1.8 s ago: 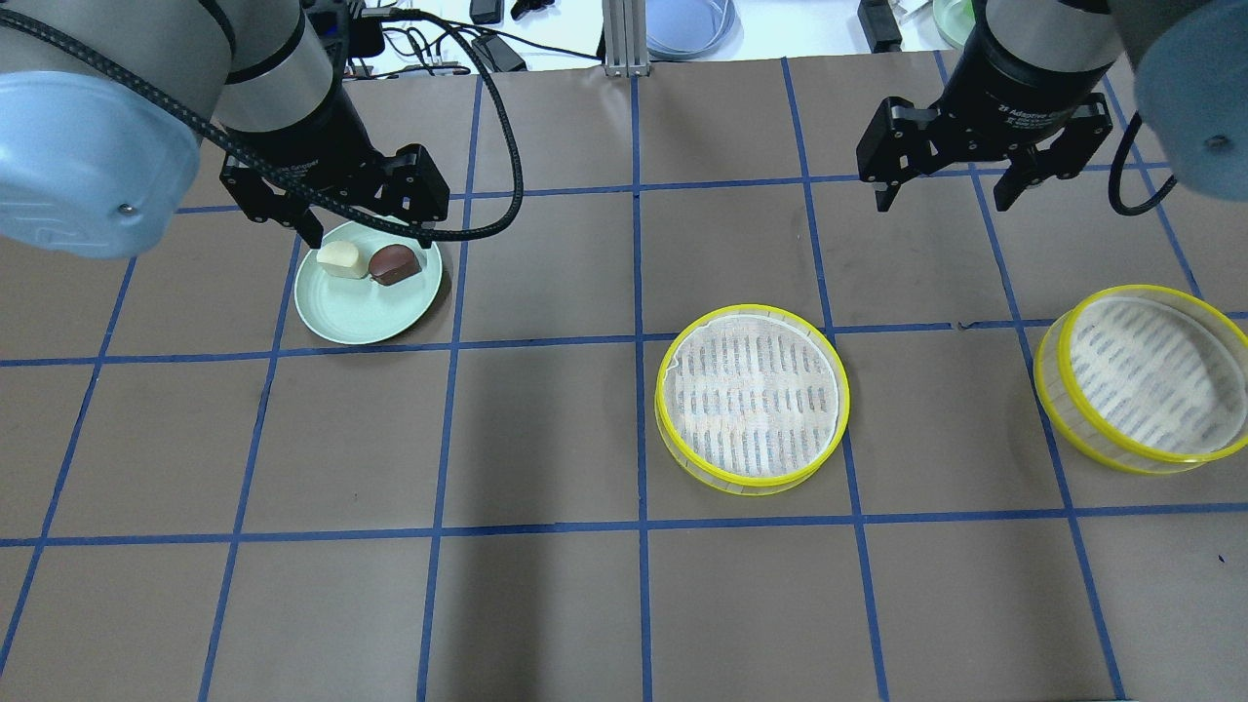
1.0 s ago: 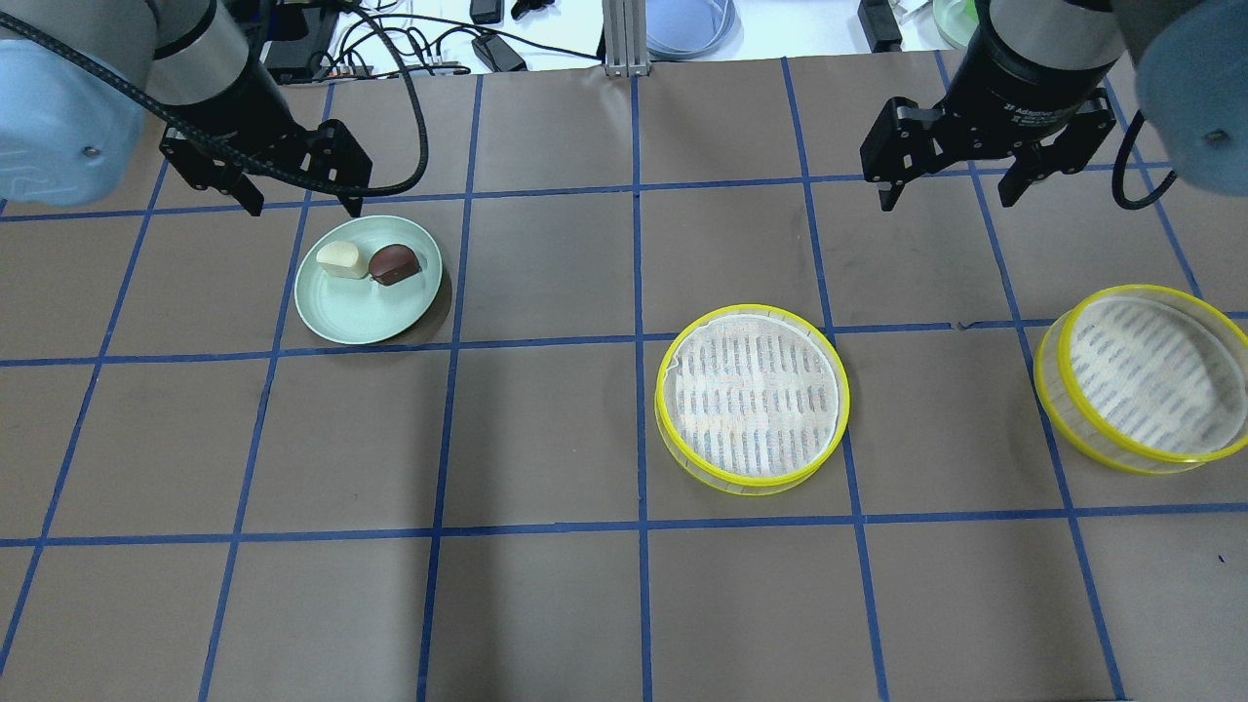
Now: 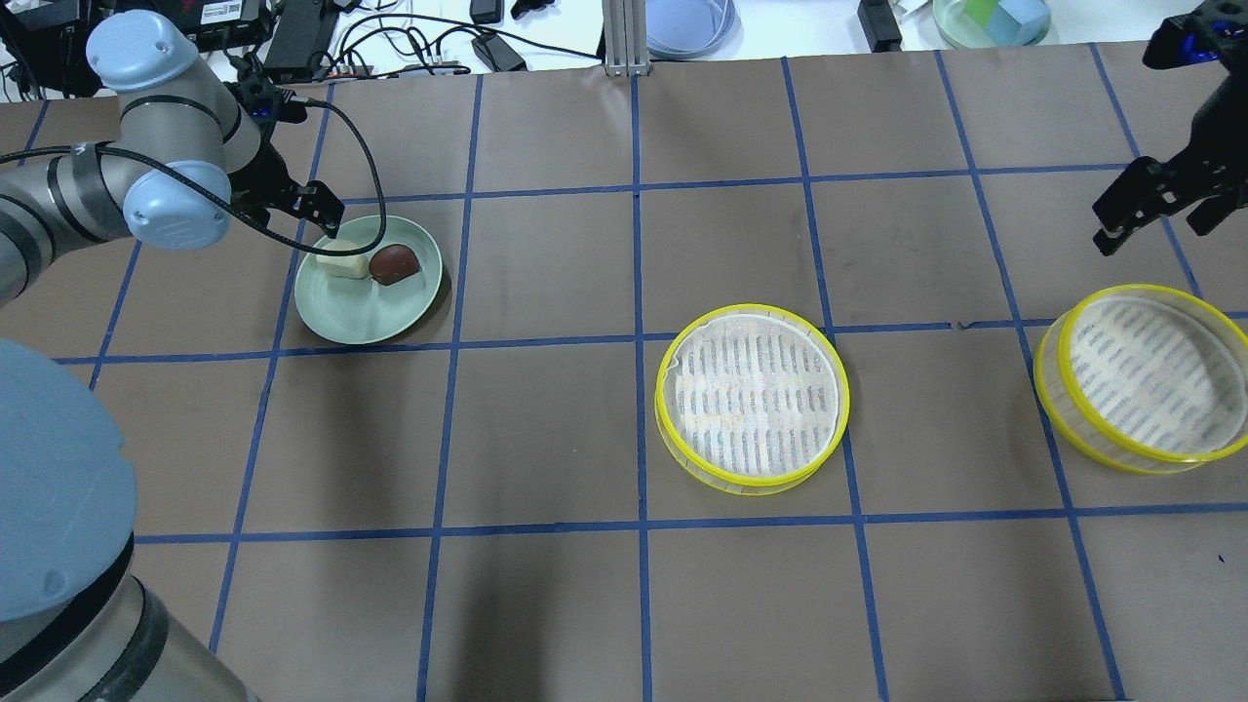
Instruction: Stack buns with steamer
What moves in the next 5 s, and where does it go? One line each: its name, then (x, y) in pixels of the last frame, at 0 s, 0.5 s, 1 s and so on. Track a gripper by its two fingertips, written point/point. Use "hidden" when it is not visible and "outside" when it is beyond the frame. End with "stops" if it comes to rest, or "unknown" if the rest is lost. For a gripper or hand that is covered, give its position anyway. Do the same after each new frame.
white bun: (341, 259) (341, 259) (341, 259) (341, 259) (339, 256) (343, 251) (350, 249) (418, 239) (565, 291) (677, 352) (730, 390)
yellow-rimmed steamer basket: (1145, 378) (1145, 378) (1145, 378) (1145, 378) (1147, 382) (1153, 367) (1158, 345) (1140, 310) (1110, 298) (1095, 298) (1072, 296)
robot's left gripper: (271, 223)/(335, 232) (286, 238)/(347, 242) (295, 247)/(355, 248) (312, 253)/(371, 252) (319, 260)/(372, 259) (340, 263)/(355, 263) (339, 255)/(347, 255) (399, 233)/(407, 233) (575, 282)/(583, 281) (684, 361)/(691, 360) (704, 374)/(730, 371)
robot's right gripper: (1101, 246)/(1188, 228) (1190, 268)/outside (1216, 314)/outside (1212, 346)/outside (1218, 348)/(1240, 339) (1231, 343)/(1236, 341) outside outside (1215, 257)/(1223, 255) (1208, 259)/(1217, 257) (1193, 263)/(1201, 261)

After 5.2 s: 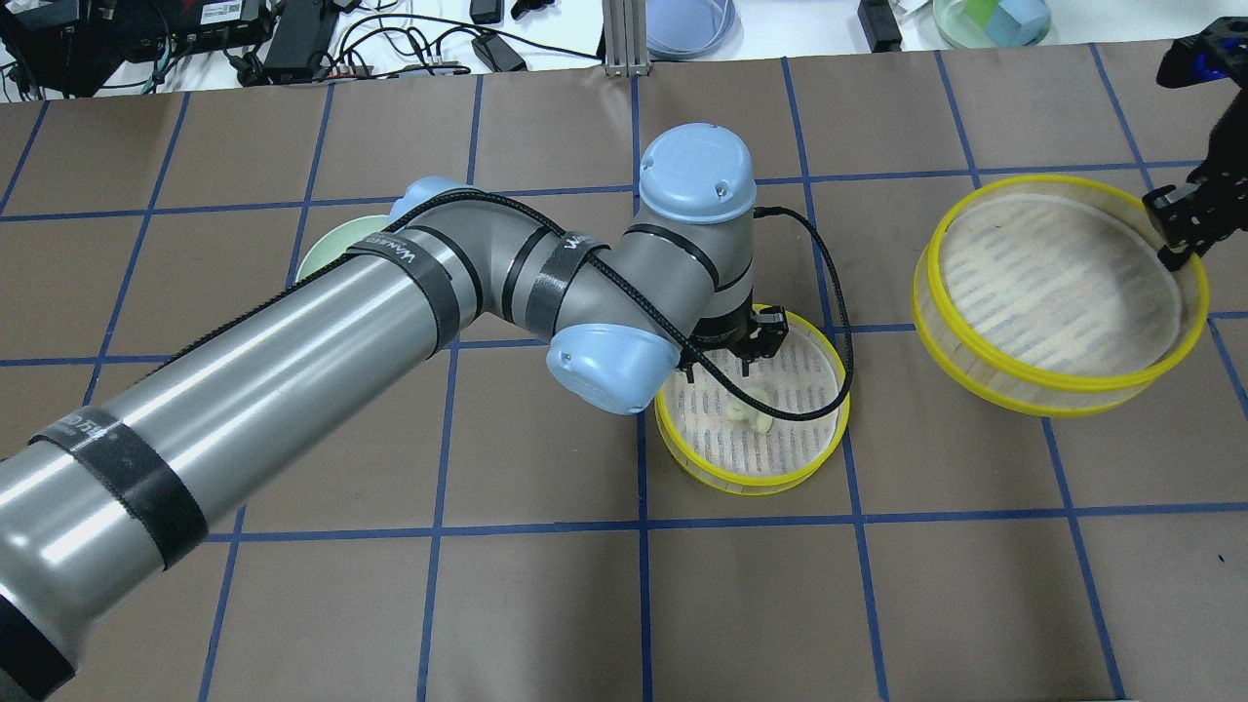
yellow-rimmed steamer basket: (1061, 294) (944, 309) (835, 341) (772, 361) (762, 374) stops
robot's left gripper: (700, 375)/(736, 370) (631, 324)/(710, 306) (443, 266)/(522, 255) (342, 268)/(412, 267) (350, 261)/(407, 263) (359, 258)/(397, 261) (381, 260)/(386, 260) (361, 254)/(410, 257) (368, 263)/(428, 265) (378, 267)/(424, 269) (391, 258)/(402, 259)
robot's right gripper: (1167, 262)/(1175, 261) (1051, 283)/(1059, 282) (918, 331)/(925, 331) (860, 357)/(866, 357) (854, 366)/(861, 365) (856, 371)/(863, 370) (854, 356)/(880, 353) (846, 252)/(943, 244) (876, 179)/(999, 172) (868, 134)/(991, 128) (863, 135)/(984, 130)

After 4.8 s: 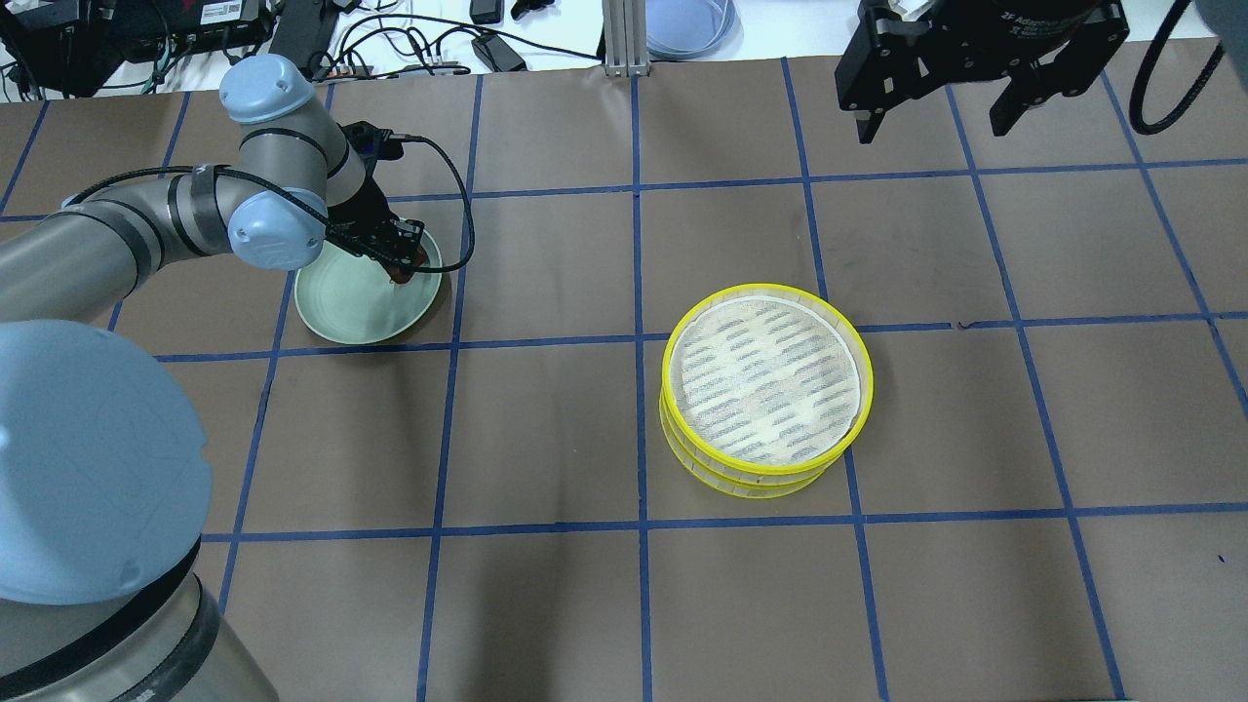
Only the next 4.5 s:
brown bun: (402, 261) (417, 246) (514, 263) (647, 324) (699, 360) (702, 373) stops
robot's left gripper: (391, 267)/(412, 268) (398, 245)/(408, 245) (503, 257)/(513, 258) (657, 330)/(666, 330) (709, 357)/(719, 356) (667, 339)/(736, 335) (545, 291)/(629, 291) (360, 204)/(452, 205) (294, 176)/(396, 176) (277, 182)/(377, 180)

